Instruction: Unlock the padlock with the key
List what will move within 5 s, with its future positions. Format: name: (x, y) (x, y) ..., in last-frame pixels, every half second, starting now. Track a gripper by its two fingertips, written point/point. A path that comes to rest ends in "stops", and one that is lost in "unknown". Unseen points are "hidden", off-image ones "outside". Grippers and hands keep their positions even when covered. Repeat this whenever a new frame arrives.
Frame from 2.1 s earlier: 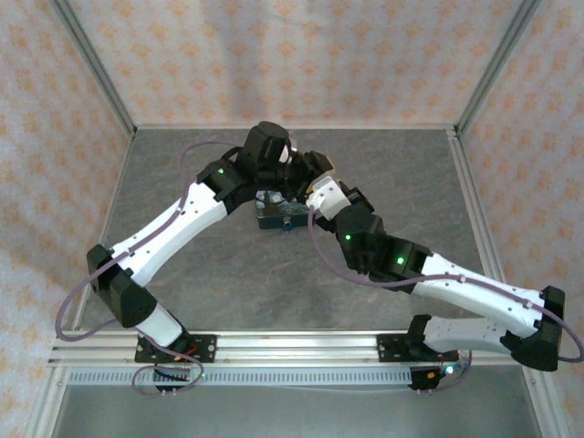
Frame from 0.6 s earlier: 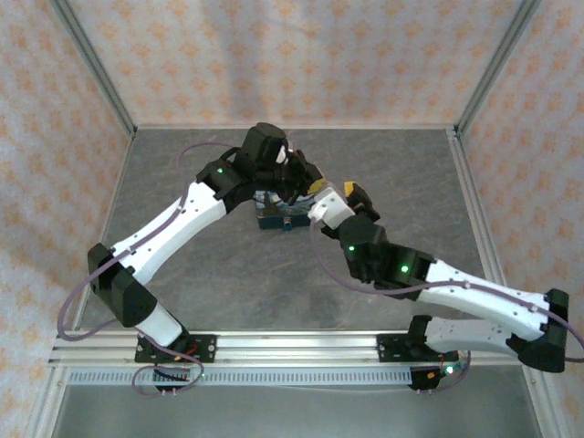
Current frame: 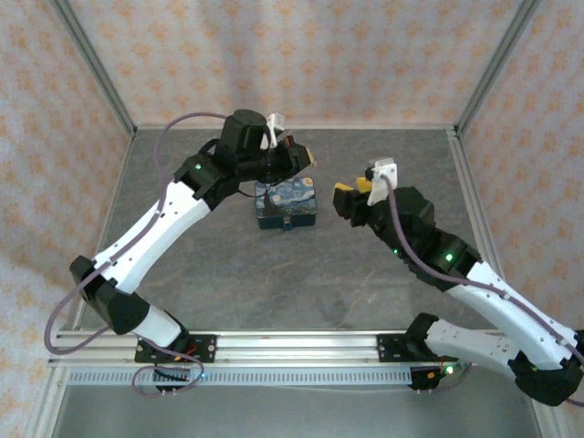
robot's left gripper: (311, 159)/(311, 159) (314, 155)/(314, 155) (316, 155)/(316, 155) (317, 153)/(317, 153) (314, 150)/(323, 150) (308, 149)/(317, 149) stops
robot's right gripper: (338, 185)/(357, 181) (336, 161)/(340, 163) (320, 162)/(318, 164) (317, 162)/(316, 162) (318, 159)/(318, 159) (318, 165)/(318, 165) (316, 167)/(316, 167) (316, 169)/(316, 169) (331, 167)/(332, 165) (316, 166)/(317, 164) (317, 164)/(317, 164)

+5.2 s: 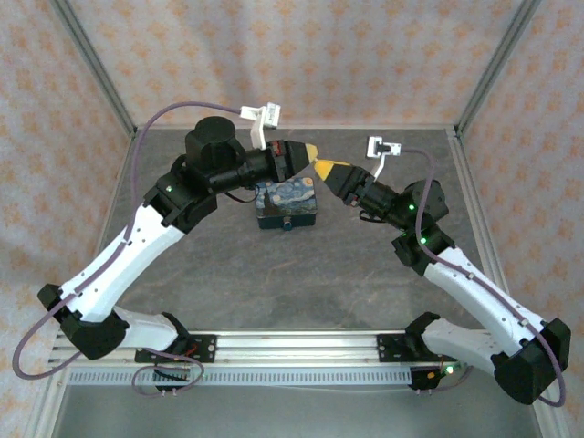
robot's left gripper: (315, 150)/(315, 150) (313, 149)/(313, 149) (311, 150)/(311, 150) (310, 149)/(310, 149) (308, 147)/(308, 147) (306, 148)/(306, 148) (300, 149)/(308, 148) (267, 191)/(292, 188) (254, 239)/(282, 240) (270, 230)/(298, 233) (280, 224)/(306, 227)
robot's right gripper: (317, 164)/(317, 164) (317, 164)/(317, 164) (317, 163)/(318, 162) (315, 161)/(316, 159) (311, 162)/(311, 161) (312, 161)/(312, 161) (314, 163)/(314, 163) (327, 150)/(327, 150) (304, 150)/(304, 150) (298, 155)/(298, 155) (296, 166)/(296, 166)

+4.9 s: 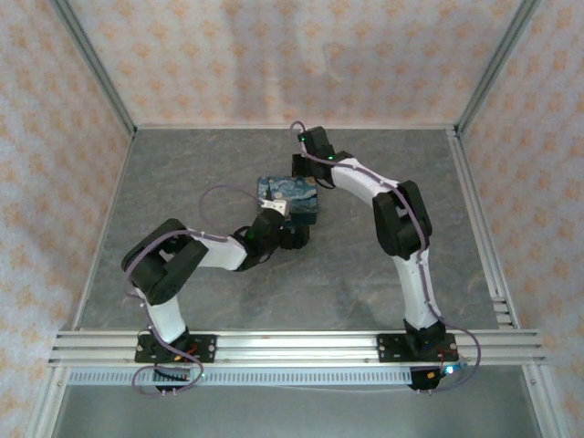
blue Starry Night tin box: (287, 201) (293, 197) (298, 195) (303, 193) (302, 193) (304, 193) (302, 190) (303, 186) (304, 183) (305, 181) (306, 178)
small padlock: hidden hidden hidden (308, 214) (309, 214) (311, 213) (309, 210) (310, 206) (312, 203) (313, 201) (313, 198)
robot's left gripper: (279, 225)/(305, 228) (287, 220)/(310, 225) (291, 217)/(313, 224) (308, 215)/(324, 222) (308, 215)/(322, 218) (311, 215)/(318, 216) (308, 213)/(311, 213) (306, 210)/(319, 211) (311, 206)/(325, 208) (312, 203)/(328, 204) (312, 202)/(326, 203)
robot's right gripper: (297, 165)/(298, 165) (292, 167)/(292, 167) (290, 164)/(290, 164) (286, 165)/(286, 165) (286, 167)/(286, 167) (286, 168)/(286, 168) (288, 174)/(288, 174) (292, 174)/(293, 174) (294, 174)/(294, 174) (298, 166)/(298, 166) (314, 147)/(314, 147)

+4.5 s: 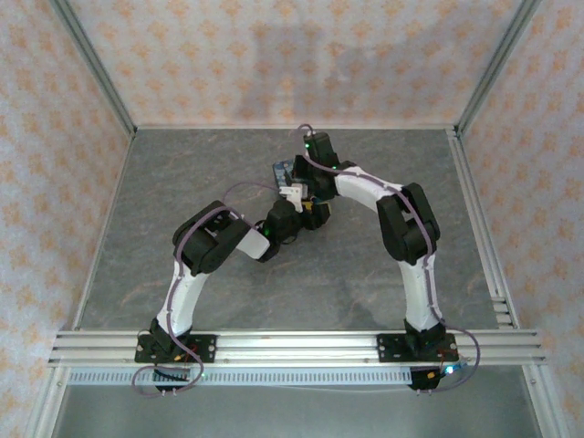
small padlock: (313, 201) (313, 198) (313, 196) (311, 198) hidden hidden hidden (307, 198) (305, 198) (301, 199) (300, 200)
robot's left gripper: (312, 203)/(328, 204) (312, 202)/(326, 203) (313, 201)/(328, 201) (300, 204)/(318, 203) (308, 200)/(327, 201) (306, 202)/(327, 203) (312, 202)/(328, 203) (311, 200)/(327, 199) (309, 199)/(323, 197) (305, 200)/(316, 199) (303, 203)/(313, 201)
robot's right gripper: (298, 165)/(298, 165) (314, 147)/(314, 147) (315, 149)/(315, 149) (315, 152)/(315, 152) (315, 152)/(315, 152) (315, 154)/(315, 154) (314, 154)/(315, 154) (314, 154)/(314, 154) (314, 154)/(314, 154) (312, 156)/(312, 156) (310, 157)/(310, 157)

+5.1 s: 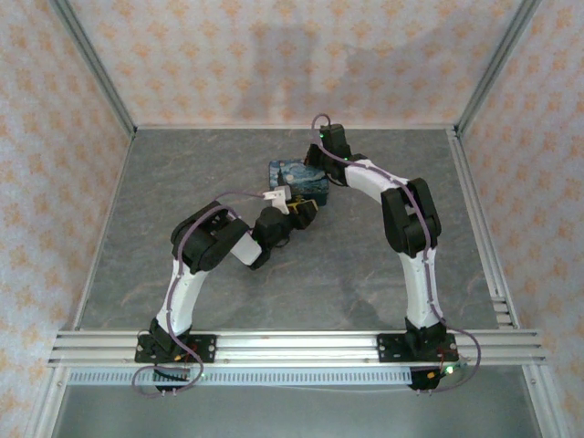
small padlock: (300, 201) (301, 201) (303, 202) (304, 203) (308, 201) (309, 201) (310, 200) (312, 199) (312, 198) hidden hidden
robot's left gripper: (302, 203)/(313, 201) (304, 203)/(311, 202) (305, 203)/(313, 201) (306, 204)/(315, 202) (310, 202)/(318, 200) (310, 203)/(320, 200) (312, 200)/(323, 197) (312, 201)/(321, 200) (316, 198)/(326, 196) (319, 197)/(324, 196) (318, 196)/(321, 196)
robot's right gripper: (310, 158)/(310, 158) (310, 158)/(310, 158) (311, 157)/(311, 157) (310, 158)/(311, 158) (311, 157)/(311, 157) (305, 162)/(305, 162) (304, 163)/(304, 163) (304, 164)/(304, 164) (304, 165)/(304, 165) (304, 166)/(304, 166) (306, 171)/(306, 171)

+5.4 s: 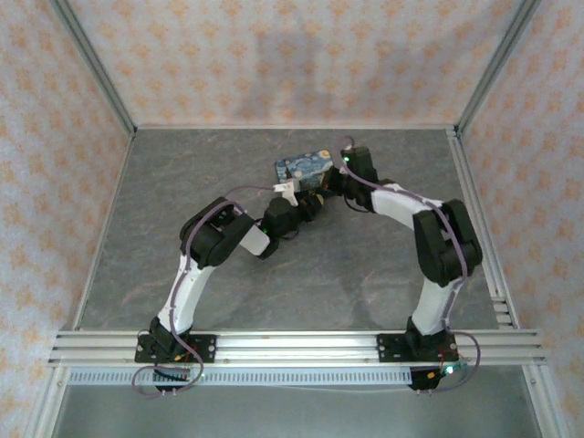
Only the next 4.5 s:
small silver key: hidden (341, 208) (332, 211) (323, 209) (322, 207) (321, 205) (322, 204) stops
robot's right gripper: (324, 181)/(325, 181) (345, 212)/(345, 212) (335, 217)/(335, 217) (327, 213)/(327, 213) (325, 212)/(325, 212) (325, 211)/(325, 211) (326, 207)/(326, 207) (326, 208)/(326, 208) (325, 205)/(325, 205) (323, 202)/(323, 202)

